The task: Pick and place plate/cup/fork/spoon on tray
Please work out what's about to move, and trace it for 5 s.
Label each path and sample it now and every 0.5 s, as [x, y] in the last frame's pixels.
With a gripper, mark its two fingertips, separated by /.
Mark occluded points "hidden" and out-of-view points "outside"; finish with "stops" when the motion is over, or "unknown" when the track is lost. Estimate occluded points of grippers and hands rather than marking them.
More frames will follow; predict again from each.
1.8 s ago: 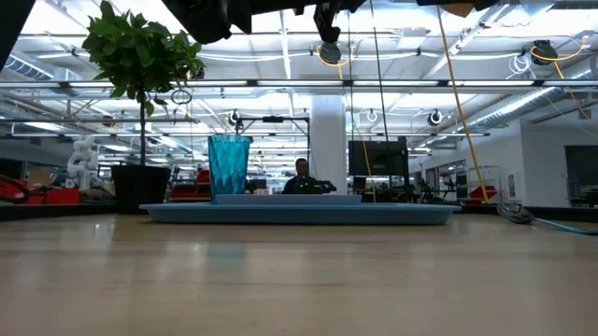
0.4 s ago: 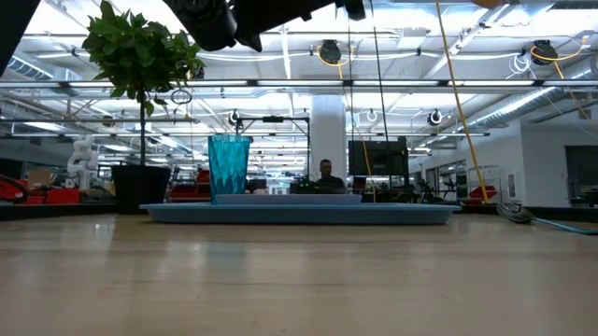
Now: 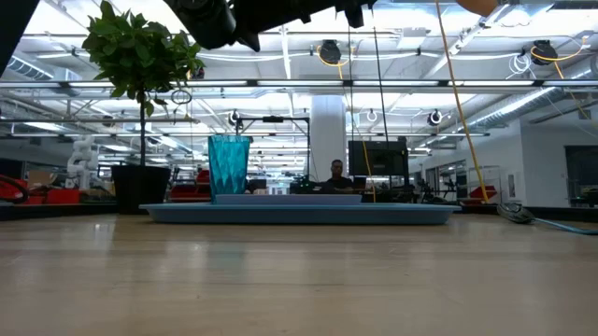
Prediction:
orange fork: [477, 3] [465, 0] [408, 68] [396, 130] [388, 184] [392, 203] hidden hidden hidden hidden hidden
robot's right gripper: outside outside [372, 61]/[376, 63] [357, 129]/[360, 131] [366, 186]/[370, 188] [381, 208]/[385, 210] [380, 208]/[389, 211] [371, 189]/[381, 193] [378, 186]/[378, 186] [390, 204]/[390, 204] [384, 202]/[384, 202]

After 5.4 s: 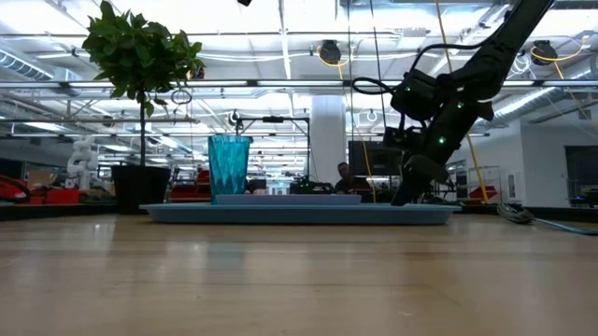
robot's right gripper: [389, 212]/[389, 212] [383, 211]/[383, 211] [377, 221]/[377, 221] [375, 218]/[375, 218] [374, 199]/[374, 199] [375, 214]/[375, 214] [375, 215]/[375, 215] [387, 211]/[387, 211] [389, 214]/[389, 214] stops

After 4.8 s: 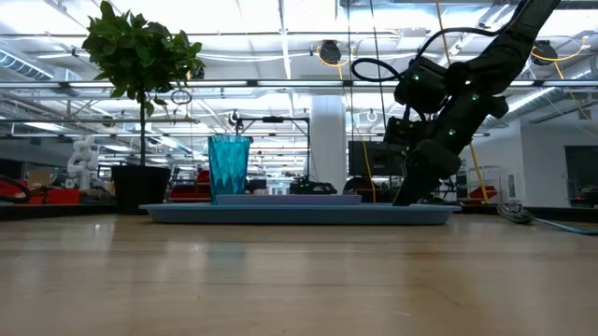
metal spoon with blue handle: [538, 219] [538, 219] [538, 219] [538, 219] [537, 218] [529, 214] [521, 210] [500, 200] [426, 166] [396, 176] [386, 191]
robot's right gripper: [389, 215]/[389, 215] [387, 220]/[387, 220] [416, 189]/[416, 189] [493, 191]/[500, 193] [521, 215]/[538, 213] [531, 233]/[545, 229] [518, 228]/[519, 228] [490, 207]/[490, 207] [415, 172]/[415, 172] [386, 167]/[386, 167] [382, 199]/[382, 199]

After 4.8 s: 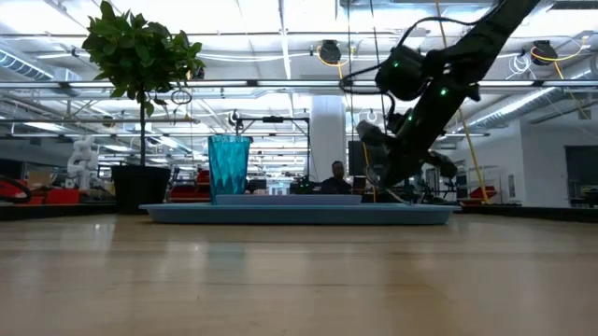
metal spoon with blue handle: [384, 188] [389, 195] [392, 199] [390, 201] [387, 204] stops
robot's left gripper: outside outside outside outside outside outside [275, 12]/[274, 8] [259, 86]/[260, 85] [230, 74]/[230, 72] [221, 69]/[222, 67] [205, 59]/[204, 56]
robot's right gripper: [379, 190]/[379, 190] [390, 204]/[390, 204] [392, 210]/[392, 210] [389, 218]/[391, 219] [382, 210]/[388, 212] [363, 130]/[366, 133] [389, 89]/[389, 89] [412, 102]/[412, 102] [425, 108]/[425, 108] [440, 108]/[440, 108] [457, 101]/[457, 101]

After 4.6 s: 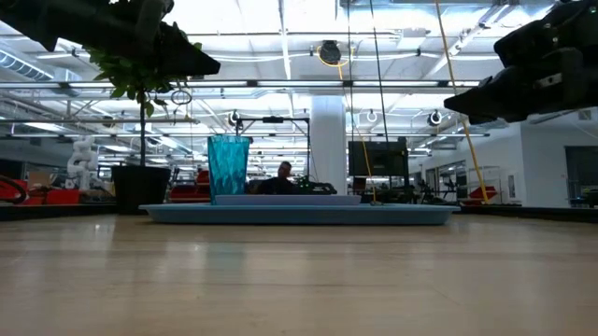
robot's left gripper: [221, 70]/[222, 67] [196, 55]/[195, 52] [167, 59]/[165, 54] [166, 70]/[164, 66] [164, 70]/[162, 66] [160, 89]/[158, 88] [148, 89]/[148, 89] [142, 87]/[141, 87] [137, 72]/[136, 72] [142, 74]/[142, 74] [146, 82]/[145, 82]
robot's right gripper: [444, 109]/[444, 109] [458, 104]/[458, 104] [466, 104]/[466, 104] [473, 105]/[473, 105] [477, 90]/[477, 90] [476, 82]/[476, 82] stops

